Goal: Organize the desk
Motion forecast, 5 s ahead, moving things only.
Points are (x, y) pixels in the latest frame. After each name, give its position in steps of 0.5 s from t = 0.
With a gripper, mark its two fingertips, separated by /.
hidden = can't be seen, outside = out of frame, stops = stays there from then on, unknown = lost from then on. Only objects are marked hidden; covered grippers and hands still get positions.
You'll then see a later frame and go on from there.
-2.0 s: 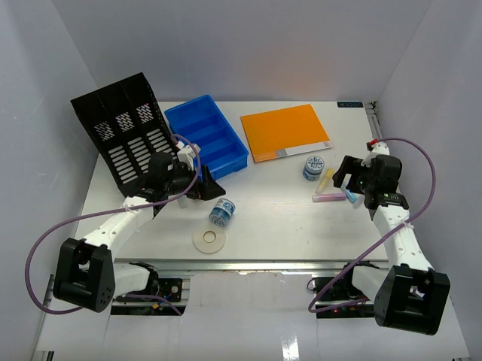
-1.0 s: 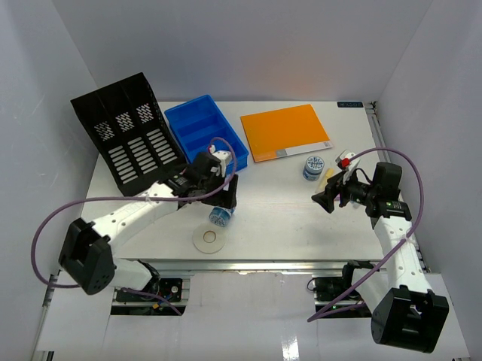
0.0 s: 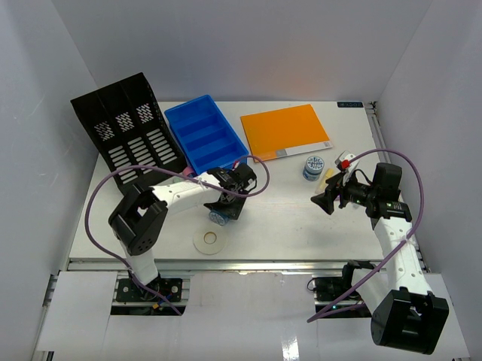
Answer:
blue jar with patterned lid: (221, 213) (221, 174) (212, 118) hidden hidden hidden (201, 113) stops
robot's left gripper: (213, 209)/(230, 216) (225, 183)/(244, 187) (199, 106)/(217, 101) (191, 107)/(206, 101) (191, 111)/(206, 105) (192, 111)/(210, 103) (195, 103)/(212, 94) (188, 168)/(207, 165) (192, 195)/(210, 198) (192, 193)/(209, 197) (201, 195)/(215, 199)
robot's right gripper: (311, 197)/(325, 181) (311, 197)/(325, 180) (310, 198)/(323, 181) (309, 199)/(323, 181) (309, 199)/(322, 182) (309, 199)/(322, 182) (309, 199)/(322, 182) (312, 193)/(329, 180) (307, 168)/(327, 162) (304, 168)/(325, 162) (306, 168)/(321, 162)

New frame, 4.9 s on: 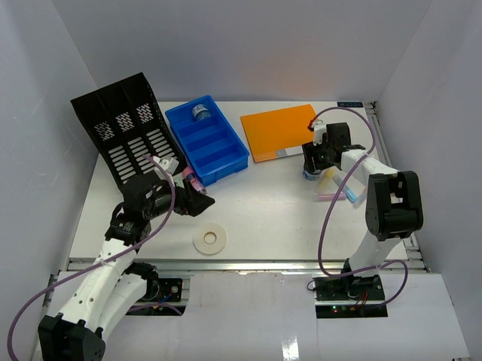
blue jar with patterned lid: (313, 168) (305, 173) (292, 193) (291, 194) (292, 191) (290, 189) (285, 187) (242, 151) hidden hidden hidden
robot's left gripper: (198, 195)/(214, 199) (226, 195)/(236, 194) (271, 185)/(283, 183) (282, 186)/(294, 184) (283, 191)/(298, 190) (284, 190)/(300, 188) (276, 186)/(292, 184) (227, 146)/(246, 142) (193, 110)/(212, 107) (179, 109)/(197, 106) (174, 106)/(192, 102)
robot's right gripper: (306, 167)/(321, 162) (299, 177)/(310, 164) (291, 201)/(293, 182) (290, 201)/(293, 182) (289, 198)/(294, 179) (289, 196)/(295, 178) (288, 197)/(296, 173) (291, 196)/(300, 172) stops

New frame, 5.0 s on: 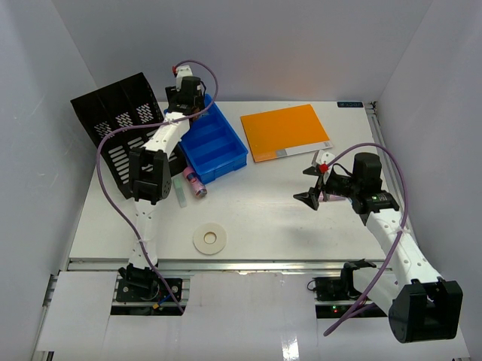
pink highlighter: (329, 198) (329, 198) (329, 198) (329, 198) (329, 198) (329, 198) (329, 198) (329, 198) (328, 200) (321, 196) (301, 182)
robot's left gripper: (174, 105)/(192, 101) (176, 110)/(194, 106) (176, 111)/(196, 107) (196, 113)/(217, 109) (188, 167)/(208, 168) (181, 183)/(202, 186) (180, 183)/(201, 186) (180, 181)/(201, 184) (195, 182)/(211, 189) (217, 190)/(223, 189) (253, 181)/(263, 173)
robot's right gripper: (293, 194)/(302, 172) (296, 193)/(306, 171) (297, 192)/(307, 170) (304, 184)/(317, 168) (311, 185)/(324, 168) (328, 214)/(325, 189) (332, 210)/(329, 191) (331, 207)/(329, 192) (329, 203)/(329, 198) (324, 201)/(324, 195) (294, 184)/(297, 179)

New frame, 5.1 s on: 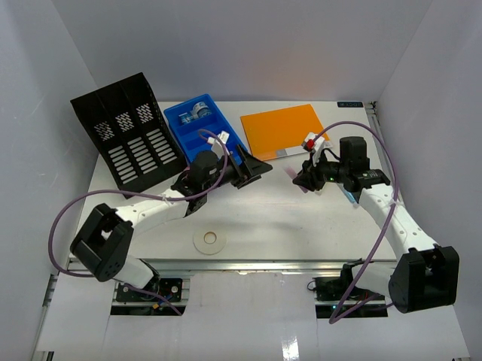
pink highlighter: (297, 180) (296, 180) (296, 179) (279, 180) hidden hidden (195, 119) hidden hidden hidden hidden
robot's left gripper: (261, 175)/(272, 166) (283, 168)/(294, 162) (293, 166)/(296, 165) (279, 168)/(283, 168) (214, 112)/(218, 111) (203, 111)/(206, 113) (192, 115)/(197, 117) (189, 121)/(208, 127) (189, 136)/(213, 137) (179, 197)/(197, 192) (173, 197)/(189, 193)
robot's right gripper: (293, 180)/(296, 176) (290, 179)/(294, 176) (291, 178)/(295, 174) (290, 191)/(301, 173) (295, 191)/(305, 172) (297, 191)/(307, 172) (298, 190)/(309, 172) (306, 186)/(318, 170) (313, 185)/(329, 174) stops

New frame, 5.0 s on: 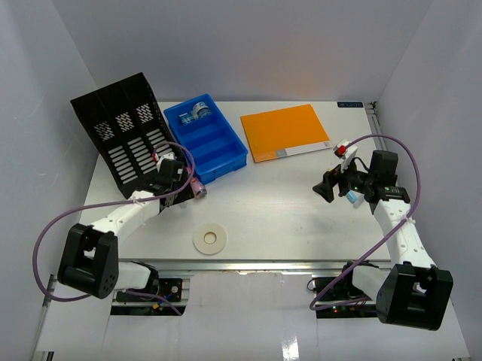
green highlighter: (179, 193) (179, 193) (179, 193) (180, 187) (192, 156) (212, 122) (204, 124) (203, 132) stops
robot's left gripper: (173, 198)/(189, 193) (173, 198)/(185, 195) (176, 197)/(182, 196) (175, 196)/(182, 195) (184, 170)/(191, 170) (206, 128)/(211, 131) (196, 128)/(201, 131) (189, 121)/(204, 131) (182, 121)/(205, 127) (186, 173)/(205, 178) (185, 173)/(205, 179)
robot's right gripper: (313, 187)/(329, 173) (313, 187)/(329, 172) (313, 186)/(329, 172) (313, 186)/(329, 171) (313, 186)/(328, 171) (313, 187)/(328, 172) (312, 188)/(327, 173) (312, 188)/(327, 173) (318, 187)/(337, 179) (315, 181)/(335, 179) (314, 182)/(329, 180)

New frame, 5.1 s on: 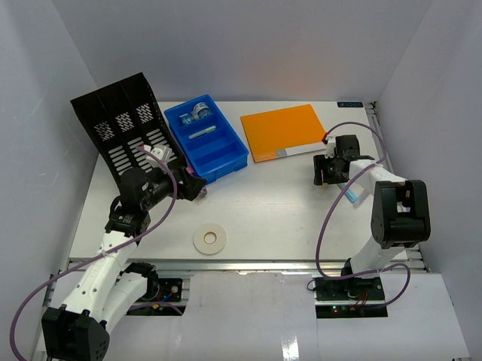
yellow highlighter: (325, 182) hidden (319, 178) (310, 177) (303, 174) (291, 169) (248, 142) (216, 123) hidden hidden hidden
robot's left gripper: (187, 174)/(206, 180) (202, 179)/(215, 187) (225, 190)/(234, 192) (265, 180)/(276, 178) (297, 166)/(308, 164) (304, 169)/(308, 169) (285, 166)/(289, 167) (198, 105)/(203, 105) (191, 121)/(195, 122) (187, 123)/(207, 129) (204, 134)/(225, 138)
robot's right gripper: (314, 183)/(330, 181) (316, 185)/(327, 184) (318, 184)/(324, 184) (309, 177)/(314, 175) (302, 182)/(306, 179) (301, 182)/(305, 178) (301, 192)/(312, 177) (304, 192)/(315, 175) (307, 191)/(318, 175) (310, 190)/(323, 175) (330, 184)/(350, 174)

